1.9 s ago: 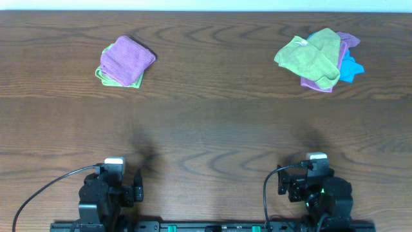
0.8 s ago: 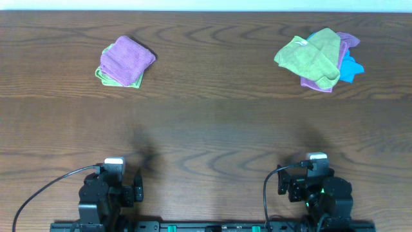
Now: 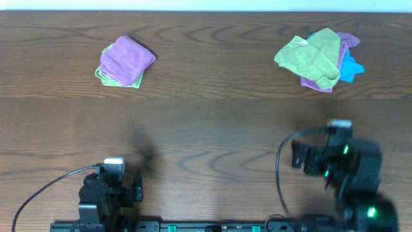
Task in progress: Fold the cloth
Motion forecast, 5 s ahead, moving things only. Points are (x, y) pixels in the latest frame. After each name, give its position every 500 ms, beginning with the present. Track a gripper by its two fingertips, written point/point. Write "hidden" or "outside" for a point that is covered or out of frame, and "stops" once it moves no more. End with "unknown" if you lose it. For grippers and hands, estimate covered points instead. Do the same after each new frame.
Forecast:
green cloth with white tag: (312, 59) (312, 59) (312, 59) (312, 59) (312, 59) (312, 59) (312, 59) (310, 57) (284, 98) (232, 132) (223, 135)
robot's right gripper: (294, 138)/(329, 141) (318, 69)/(352, 78) (315, 58)/(345, 66) (310, 72)/(338, 78) (313, 72)/(340, 78) (316, 72)/(338, 77) (327, 79)/(327, 79) (329, 61)/(329, 61) (275, 78)/(275, 78) (239, 113)/(239, 113) (234, 92)/(234, 92)

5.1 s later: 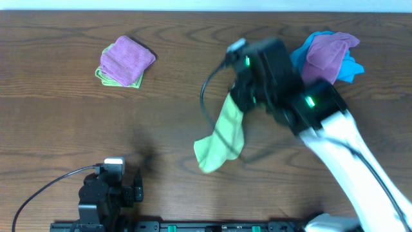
green cloth with white tag: (223, 134) (230, 106) (230, 106) (230, 106) (230, 106) (230, 106) (231, 106) (225, 105) (201, 98) (189, 91) (188, 91)
robot's right gripper: (239, 76)/(239, 76) (254, 52)/(283, 43) (240, 90)/(259, 87) (234, 106)/(253, 105) (235, 108)/(253, 108) (237, 108)/(253, 108) (243, 112)/(243, 112) (231, 95)/(231, 95) (177, 78)/(189, 72) (179, 107)/(204, 93) (190, 110)/(211, 94)

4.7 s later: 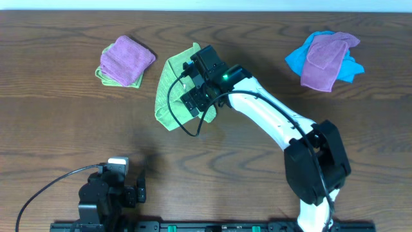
green cloth with white tag: (183, 88) (192, 94) (200, 99) (212, 101) (222, 102) (223, 102) (228, 100) (242, 97) (244, 97) (244, 97) (241, 99)
robot's left gripper: (112, 168)/(144, 171) (112, 168)/(144, 171) (112, 165)/(144, 169) (112, 163)/(144, 163) (135, 159)/(163, 167) (140, 161)/(166, 167) stops
robot's right gripper: (186, 106)/(209, 89) (194, 108)/(207, 98) (214, 101)/(214, 101) (244, 88)/(268, 86) (227, 100)/(247, 89) (238, 104)/(238, 104) (271, 85)/(271, 85) (264, 91)/(287, 88) (230, 91)/(246, 88) (224, 99)/(237, 98) (221, 104)/(221, 104)

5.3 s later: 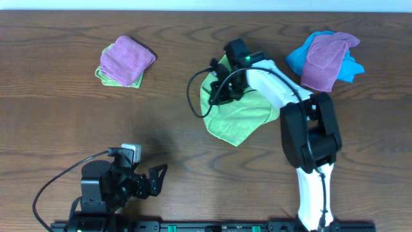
green cloth with white tag: (238, 101) (215, 110) (203, 117) stops
robot's left gripper: (140, 160)/(166, 166) (140, 160)/(166, 166) (140, 157)/(166, 162) (141, 143)/(167, 144) (169, 139)/(193, 142) (155, 147)/(182, 149) (154, 146)/(181, 145) (173, 142)/(173, 142) (172, 120)/(172, 120) (150, 112)/(178, 110) (162, 137)/(186, 129)
robot's right gripper: (208, 103)/(208, 103) (165, 134)/(165, 134) (172, 119)/(189, 107) (218, 98)/(239, 92) (229, 95)/(248, 89) (228, 98)/(246, 93) (228, 99)/(244, 95) (228, 100)/(243, 96) (230, 102)/(245, 98) stops

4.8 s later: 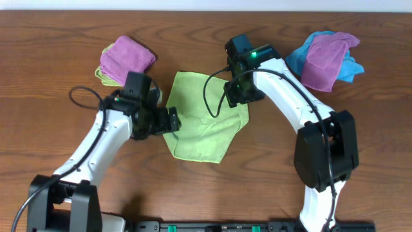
green cloth with white tag: (203, 117) (203, 117) (200, 109) (198, 101) (196, 95) (196, 95) (197, 95) (200, 90) (201, 87) (194, 86) (188, 84)
robot's left gripper: (155, 131)/(181, 125) (166, 146)/(187, 134) (175, 142)/(184, 135) (177, 114)/(177, 113) (173, 79)/(174, 78) (174, 79)/(174, 79) (174, 79)/(174, 79) (174, 79)/(175, 79) (172, 59)/(172, 59) (168, 56)/(169, 56) (167, 57)/(167, 57)
robot's right gripper: (231, 103)/(247, 99) (231, 103)/(247, 99) (231, 104)/(247, 99) (234, 103)/(250, 98) (228, 107)/(244, 102) (220, 110)/(235, 107) (215, 114)/(230, 111) (229, 114)/(229, 114) (255, 91)/(255, 91) (269, 87)/(270, 87) (267, 95)/(282, 95)

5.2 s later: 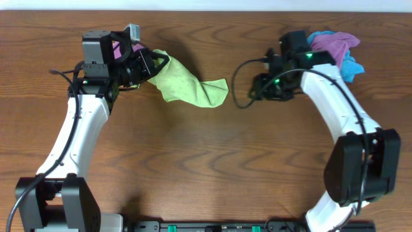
green cloth with white tag: (185, 84) (189, 90) (186, 96) (183, 100) (186, 99) (205, 81) (216, 79) (219, 96) (218, 104) (214, 105) (211, 106)
robot's left gripper: (167, 59)/(167, 58) (171, 76)/(171, 76) (170, 109)/(171, 109) (167, 125)/(167, 125) (166, 125)/(167, 125) (171, 108)/(171, 108) (189, 104)/(189, 104) (188, 101)/(189, 101) (176, 117)/(176, 117) (173, 112)/(174, 112) (182, 83)/(183, 83)
robot's right gripper: (246, 95)/(261, 96) (211, 110)/(223, 108) (217, 95)/(232, 92) (216, 93)/(230, 91) (218, 92)/(225, 92) (235, 65)/(235, 65) (254, 40)/(254, 40) (260, 74)/(260, 74) (268, 128)/(268, 128) (262, 116)/(262, 116) (257, 97)/(278, 99)

